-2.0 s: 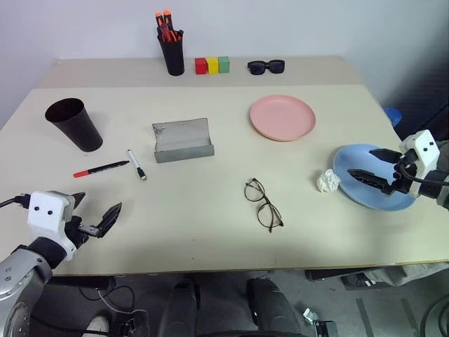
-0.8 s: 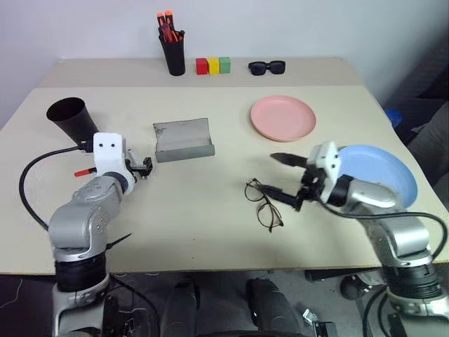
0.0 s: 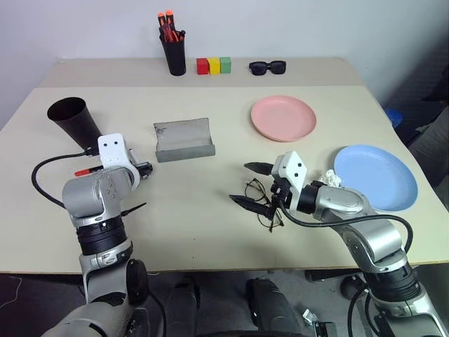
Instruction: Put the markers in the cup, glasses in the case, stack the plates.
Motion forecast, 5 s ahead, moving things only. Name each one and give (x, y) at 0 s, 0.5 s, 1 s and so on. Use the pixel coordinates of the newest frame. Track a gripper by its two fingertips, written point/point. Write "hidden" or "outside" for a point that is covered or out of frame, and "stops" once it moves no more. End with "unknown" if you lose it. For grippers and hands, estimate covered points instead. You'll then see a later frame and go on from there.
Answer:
white marker with black cap: (137, 165) (131, 164) (93, 112) (79, 102) (65, 91) (76, 100) hidden (74, 125) stops
black marker with red cap: (101, 168) (73, 173) (64, 175) (64, 175) (64, 175) (64, 175) (64, 175) (64, 175) (64, 175) (68, 189) (70, 188)
left gripper: (128, 161)/(149, 164) (128, 161)/(135, 161) (93, 124)/(100, 126) (80, 114)/(87, 115) (67, 103)/(73, 104) (53, 99)/(76, 98) (6, 90)/(49, 81) (0, 154)/(34, 150) (60, 160)/(91, 165) (79, 166)/(88, 169) (114, 161)/(116, 164)
right gripper: (243, 165)/(229, 196) (241, 164)/(226, 194) (236, 161)/(222, 192) (226, 148)/(210, 179) (217, 136)/(199, 166) (209, 126)/(189, 155) (208, 126)/(188, 156) (217, 126)/(197, 156) (217, 131)/(198, 159) stops

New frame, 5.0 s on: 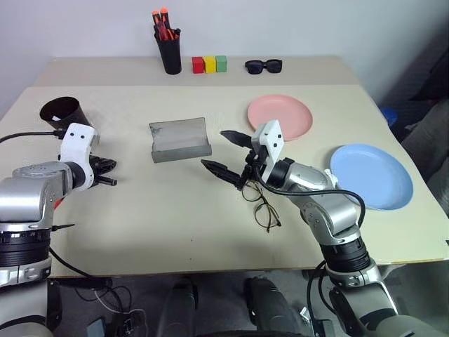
black marker with red cap: (70, 188) (69, 189) (69, 188) (56, 146) (43, 104) (40, 77) hidden hidden (83, 122) stops
gray glasses case: (183, 140) (183, 140) (183, 140) (183, 140) (183, 140) (183, 140) (183, 140) (183, 140) (183, 140) (177, 142) (189, 179)
left gripper: (114, 161)/(116, 164) (91, 174)/(98, 177) (71, 190)/(73, 193) (60, 152)/(63, 154) (49, 115)/(54, 115) (46, 88)/(52, 88) (62, 79)/(88, 78) (79, 69)/(124, 68) (173, 144)/(192, 163) (180, 153)/(184, 159) (181, 190)/(185, 200)
right gripper: (220, 132)/(201, 160) (220, 135)/(202, 164) (220, 139)/(203, 168) (217, 136)/(200, 166) (215, 133)/(196, 163) (214, 131)/(194, 161) (218, 132)/(198, 162) (222, 133)/(203, 164) (271, 152)/(257, 183) (282, 159)/(268, 188) (278, 163)/(264, 191)

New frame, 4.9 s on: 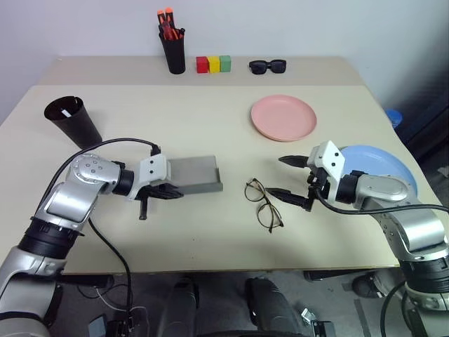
gray glasses case: (188, 176) (193, 192) (192, 191) (192, 191) (192, 191) (192, 191) (192, 191) (194, 192) (196, 192) (196, 194) (196, 203)
round thin-framed eyeglasses: (264, 204) (264, 204) (264, 204) (264, 204) (262, 193) (192, 168) (196, 192) (197, 197) (199, 197) (197, 198) hidden
left gripper: (179, 188)/(184, 195) (191, 197)/(192, 220) (175, 181)/(180, 207) (173, 193)/(180, 221) (156, 176)/(168, 200) (127, 192)/(142, 213) (133, 204)/(148, 225) (137, 201)/(151, 223) (135, 169)/(140, 173) (177, 163)/(180, 166) (189, 183)/(191, 186)
right gripper: (278, 159)/(265, 189) (278, 177)/(262, 199) (272, 185)/(254, 202) (265, 197)/(262, 201) (266, 187)/(264, 192) (196, 162)/(194, 167) (199, 187)/(196, 192) (203, 181)/(199, 198) (208, 168)/(202, 197) (254, 169)/(245, 196) (264, 165)/(253, 192)

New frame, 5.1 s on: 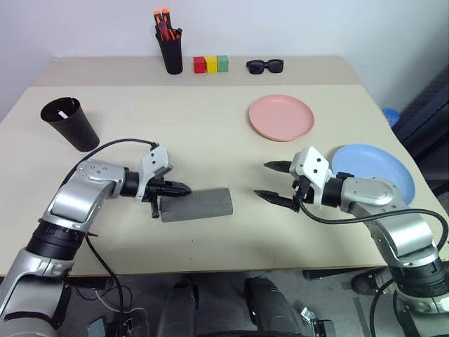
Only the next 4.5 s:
pink plate: (283, 118) (283, 118) (279, 117) (305, 95) (380, 167) (376, 173) stops
crumpled white tissue: (328, 181) (328, 181) (328, 181) (328, 181) (328, 181) (328, 181) (329, 184) (341, 162) (349, 165) (358, 168)
left gripper: (189, 188)/(192, 192) (187, 173)/(189, 176) (187, 178)/(189, 180) (196, 170)/(199, 173) (241, 183)/(243, 185) (236, 186)/(239, 190) (234, 186)/(236, 189) (234, 182)/(236, 185) (179, 178)/(181, 180) (123, 173)/(126, 176)
right gripper: (264, 164)/(253, 191) (283, 133)/(269, 153) (274, 133)/(267, 143) (295, 122)/(290, 130) (373, 190)/(370, 197) (358, 170)/(349, 192) (328, 176)/(322, 188) (342, 157)/(337, 161) (335, 150)/(326, 161) (328, 143)/(315, 161)

